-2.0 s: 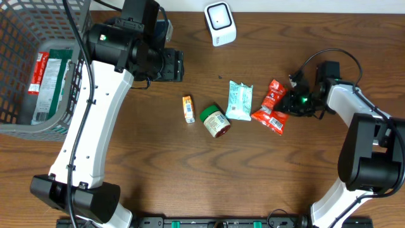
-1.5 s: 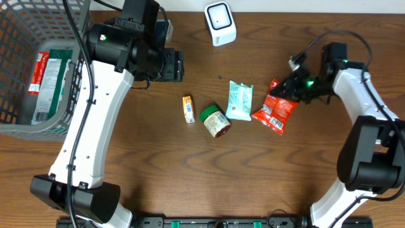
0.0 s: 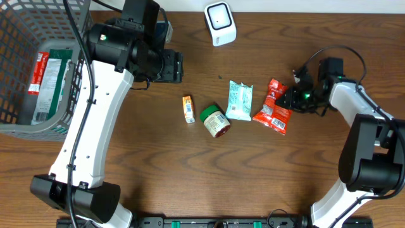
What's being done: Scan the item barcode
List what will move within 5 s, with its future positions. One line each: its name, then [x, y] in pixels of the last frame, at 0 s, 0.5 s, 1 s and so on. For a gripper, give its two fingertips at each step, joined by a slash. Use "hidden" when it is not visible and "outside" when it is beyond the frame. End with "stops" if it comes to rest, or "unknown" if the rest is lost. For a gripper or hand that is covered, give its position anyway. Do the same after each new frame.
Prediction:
green 3M package: [52, 87] [52, 87] [52, 87] [52, 87] [52, 87] [52, 87] [52, 87] [53, 87] [51, 77] [32, 46] [91, 55]
robot's left gripper: [154, 71]/[179, 73] [145, 69]/[176, 73] [99, 42]/[137, 44] outside/[26, 45] [17, 98]/[49, 83] [40, 104]/[70, 93] [56, 109]/[84, 99] [63, 103]/[73, 100] [60, 93]/[61, 92] [13, 48]/[15, 47] [104, 67]/[106, 66]
robot's right gripper: [276, 102]/[282, 104] [275, 94]/[297, 102] [286, 97]/[311, 103] stops

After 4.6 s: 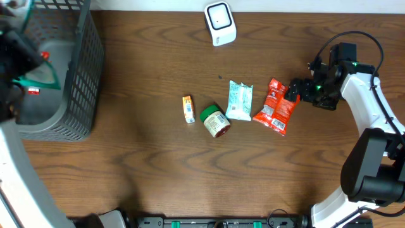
green 3M package: [28, 40] [107, 61] [144, 84] [151, 98] [154, 104] [154, 104] [157, 105] [168, 106] [178, 108] stops
small orange box: [189, 109] [189, 109] [189, 109] [189, 109] [189, 109] [189, 109] [189, 109] [191, 110] [198, 111] [202, 111] [202, 111]
robot's left gripper: [24, 46]/[26, 45] [119, 77]/[120, 77] [144, 104]/[145, 103] [154, 112]/[157, 111] [154, 91]/[158, 90] [133, 96]/[138, 96] [137, 106]/[139, 106] [149, 109]/[151, 108] [162, 112]/[164, 111] [155, 107]/[164, 106] [122, 66]/[150, 65]

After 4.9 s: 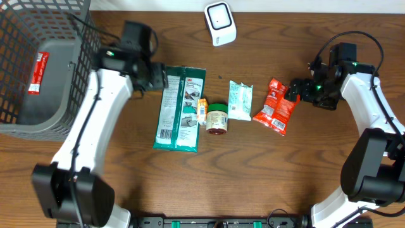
red stick sachet: [39, 73] [39, 73] [39, 73] [39, 73] [39, 73] [39, 73] [41, 73] [49, 74] [50, 74] [50, 75] [37, 60]
robot's left gripper: [136, 81]/[160, 79] outside/[24, 12] outside/[8, 37] [19, 73]/[37, 71] [33, 84]/[46, 83] [35, 83]/[50, 81] [43, 86]/[51, 85] [50, 86]/[62, 83] [38, 68]/[55, 66] [47, 77]/[63, 74] [58, 77]/[59, 77]

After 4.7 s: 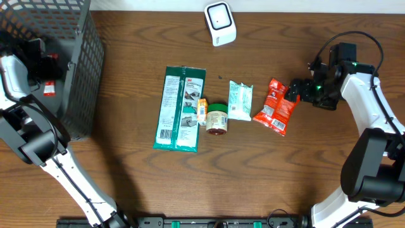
red stick sachet: [51, 75] [28, 50] [33, 37] [99, 49] [167, 66] [196, 72] [216, 72] [225, 73] [242, 86] [262, 103] [267, 113]
robot's left gripper: [50, 76]/[62, 74] [55, 75]/[56, 75] [7, 35]/[8, 34] [108, 51]/[110, 51] [170, 71]/[171, 71] [201, 80]/[202, 81] [216, 71]/[216, 72] [224, 75]/[225, 75] [243, 85]/[244, 85] [257, 103]/[258, 103] [268, 117]/[269, 117]
robot's right gripper: [286, 97]/[312, 103] [286, 97]/[312, 103] [286, 97]/[312, 103] [286, 97]/[312, 103] [286, 97]/[312, 103] [279, 93]/[302, 102] [294, 74]/[297, 82] [286, 83]/[295, 89] [291, 92]/[304, 98] [297, 99]/[315, 107] [297, 98]/[318, 107]

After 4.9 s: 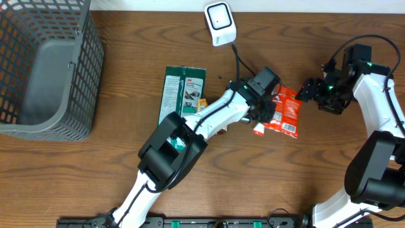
robot's left gripper: [266, 115]/[267, 115] [260, 106]/[261, 106] [258, 106]/[259, 107] [260, 109]/[261, 110] [260, 110]/[261, 110] [259, 111]/[260, 111] [252, 104]/[268, 108] [218, 75]/[237, 78] [155, 75]/[175, 76] [111, 70]/[141, 65] [111, 70]/[141, 65]
robot's right gripper: [297, 98]/[317, 107] [297, 100]/[318, 109] [292, 109]/[311, 117] [295, 100]/[309, 106] [298, 109]/[310, 114] [292, 100]/[304, 106] [290, 94]/[310, 101] [282, 89]/[305, 94] [252, 101]/[276, 101] [262, 102]/[292, 103] [291, 101]/[322, 108]

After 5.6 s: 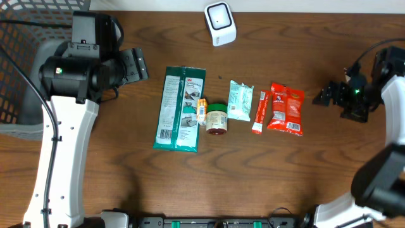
robot's left gripper: [110, 70]/[141, 65] [111, 57]/[141, 51] [149, 61]/[166, 59] [241, 86]/[247, 88] [278, 111]/[281, 112] [278, 118]/[280, 118] [275, 121]/[277, 121] [268, 123]/[270, 124] [267, 123]/[269, 124] [267, 123]/[270, 124] [266, 97]/[284, 105]
robot's right gripper: [314, 102]/[338, 114] [302, 101]/[321, 110] [297, 99]/[313, 107] [295, 103]/[310, 112] [295, 104]/[309, 114] [295, 104]/[310, 113] [295, 104]/[310, 114] [290, 103]/[303, 112] [284, 101]/[292, 106] [285, 106]/[288, 108] [297, 98]/[298, 98]

